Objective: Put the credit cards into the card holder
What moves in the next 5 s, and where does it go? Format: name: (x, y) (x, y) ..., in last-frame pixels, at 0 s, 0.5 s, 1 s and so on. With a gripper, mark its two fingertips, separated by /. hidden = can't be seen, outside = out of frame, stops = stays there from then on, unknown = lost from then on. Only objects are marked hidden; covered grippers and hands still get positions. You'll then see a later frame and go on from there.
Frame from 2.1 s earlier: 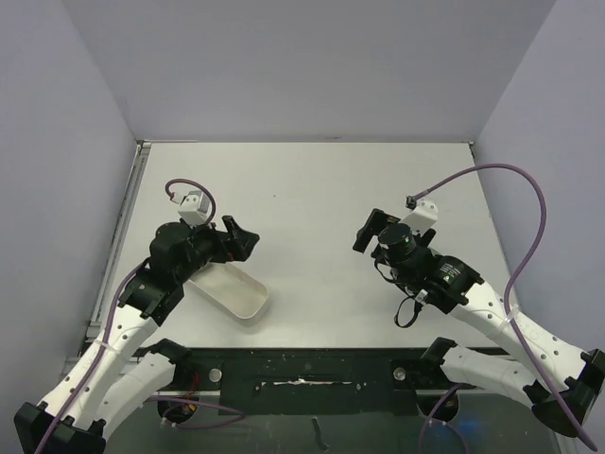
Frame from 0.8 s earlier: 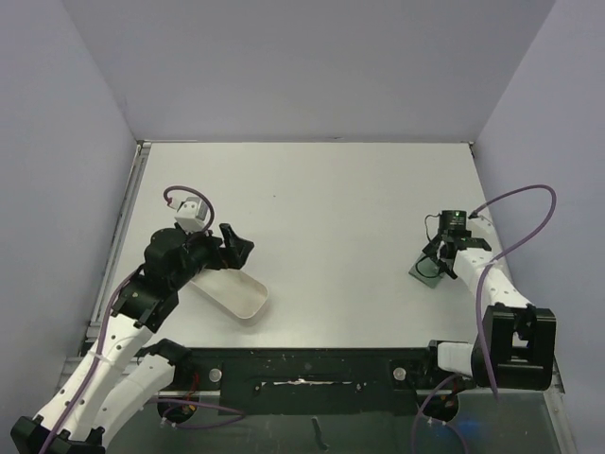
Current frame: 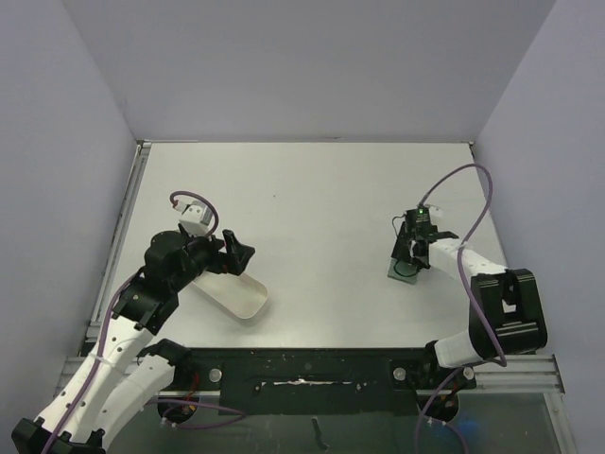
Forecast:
green card holder: (406, 265) (363, 272) (346, 281) (342, 283) (341, 283) (341, 283) (341, 283) (341, 283) (340, 283) (337, 279) (327, 270)
robot's left gripper: (226, 242)/(253, 248) (225, 241)/(252, 248) (224, 241)/(251, 247) (225, 242)/(251, 248) (240, 253)/(258, 255) (259, 262)/(272, 262) (265, 257)/(278, 258) (259, 253)/(273, 254) (257, 253)/(272, 255) (263, 258)/(276, 258) (282, 259)/(299, 259)
robot's right gripper: (400, 257)/(413, 261) (347, 267)/(359, 267) (344, 276)/(353, 276) (347, 279)/(347, 279) (345, 274)/(345, 274) (342, 267)/(342, 267) (346, 277)/(353, 277) (338, 280)/(349, 280) (345, 282)/(348, 282) (344, 276)/(344, 276) (337, 255)/(337, 255)

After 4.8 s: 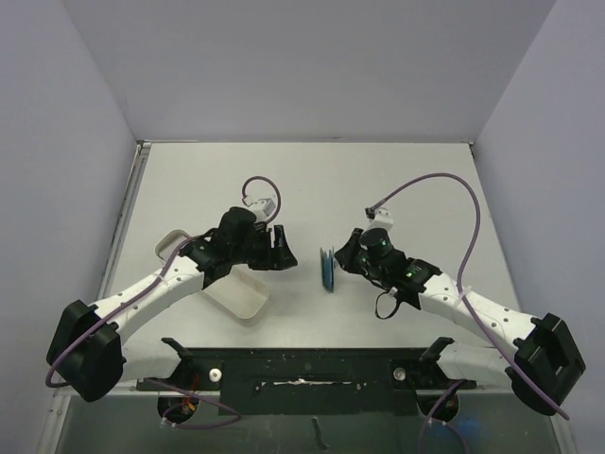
green card holder: (328, 270) (325, 271) (330, 271) (335, 273) (341, 275) (350, 277) (354, 277) (358, 276) (355, 277) (348, 280) (340, 281)
robot's left gripper: (280, 261)/(295, 262) (290, 256)/(305, 256) (296, 265)/(309, 264) (301, 268)/(314, 268) (306, 269)/(319, 267) (325, 275)/(330, 273) (334, 270)/(337, 269) (340, 269)/(344, 268) (345, 273)/(349, 271) (348, 274)/(348, 274) (323, 257)/(331, 257)
robot's right gripper: (337, 255)/(337, 255) (346, 254)/(346, 255) (367, 268)/(367, 268) (376, 277)/(376, 277) (382, 280)/(382, 280) (384, 284)/(384, 284) (384, 284)/(384, 284) (385, 284)/(385, 284) (385, 285)/(385, 285) (378, 284)/(379, 284) (360, 264)/(360, 264)

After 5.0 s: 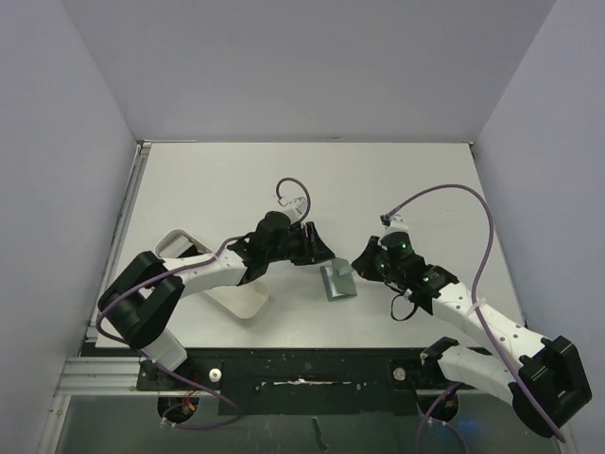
green card holder: (338, 281) (354, 277) (358, 278) (364, 279) (367, 280) (364, 279) (354, 281) (344, 286) stops
robot's left gripper: (327, 256)/(333, 256) (320, 271)/(329, 271) (325, 273)/(336, 271) (339, 276)/(345, 274) (347, 276)/(352, 274) (345, 277)/(345, 277) (336, 275)/(336, 275) (325, 284)/(325, 284) stops
robot's right gripper: (356, 264)/(356, 264) (392, 282)/(392, 282) (396, 287)/(396, 287) (395, 287)/(396, 287) (395, 290)/(395, 290) (392, 286)/(400, 290) (374, 260)/(386, 264) (336, 266)/(351, 271) (327, 268)/(343, 273) stops

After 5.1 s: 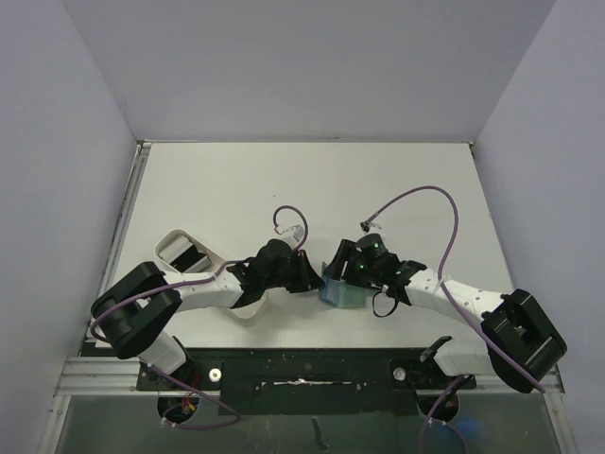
green card holder: (343, 287) (343, 287) (343, 287) (343, 287) (343, 287) (343, 288) (344, 290) (345, 290) (346, 290) (347, 290) (356, 292)
robot's right gripper: (328, 271)/(343, 276) (330, 271)/(347, 276) (331, 277)/(346, 281) (361, 287)/(374, 291) (335, 268)/(343, 270) (325, 274)/(334, 277) (328, 277)/(335, 279) (333, 280)/(333, 280) (339, 274)/(339, 274) (348, 279)/(352, 280) (362, 292)/(363, 292)

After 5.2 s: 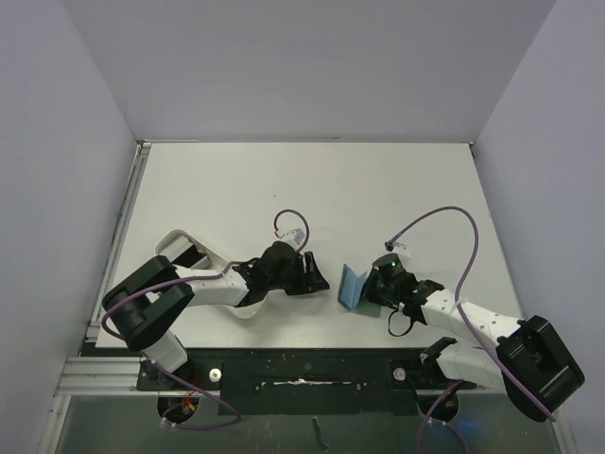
robot's left gripper: (316, 288)/(328, 286) (327, 282)/(337, 280) (332, 280)/(342, 278) (336, 284)/(336, 284) (334, 284)/(334, 284) (332, 285)/(332, 285) (331, 287)/(333, 287) (330, 289)/(330, 289) (330, 290)/(330, 290) (332, 289)/(336, 289) (332, 291)/(336, 291)
robot's right gripper: (361, 291)/(362, 292) (361, 291)/(362, 292) (361, 291)/(362, 292) (361, 292)/(365, 293) (350, 274)/(357, 276) (350, 293)/(356, 295) (337, 285)/(350, 289) (334, 289)/(350, 293) (337, 292)/(350, 296) (343, 293)/(352, 296) (344, 294)/(353, 297)

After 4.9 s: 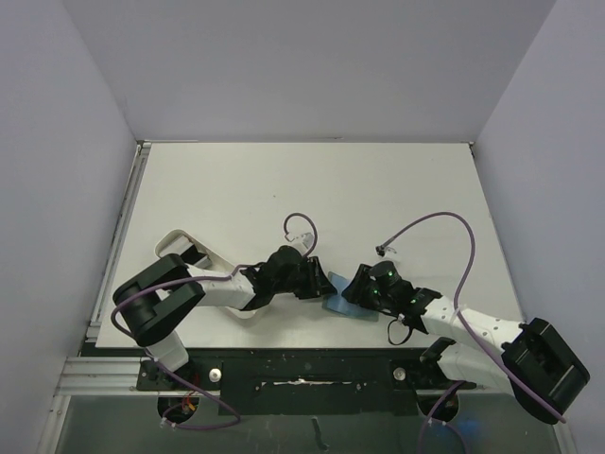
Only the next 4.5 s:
green card holder: (352, 297) (352, 296) (350, 287) (348, 284) (342, 286) (339, 284) (337, 280) (344, 282) (342, 289) (339, 289)
robot's left gripper: (331, 292)/(336, 291) (333, 288)/(333, 288) (335, 277)/(335, 277) (332, 275)/(332, 275) (328, 278)/(328, 278) (325, 273)/(325, 273) (320, 269)/(320, 269) (329, 273)/(329, 273) (314, 276)/(323, 273) (249, 235)/(262, 234)
robot's right gripper: (344, 294)/(353, 296) (353, 296)/(364, 299) (356, 276)/(366, 280) (333, 270)/(345, 274) (333, 286)/(348, 290) (345, 291)/(358, 296) (356, 278)/(369, 283) (341, 279)/(356, 285) (335, 279)/(353, 285) (333, 278)/(351, 284)

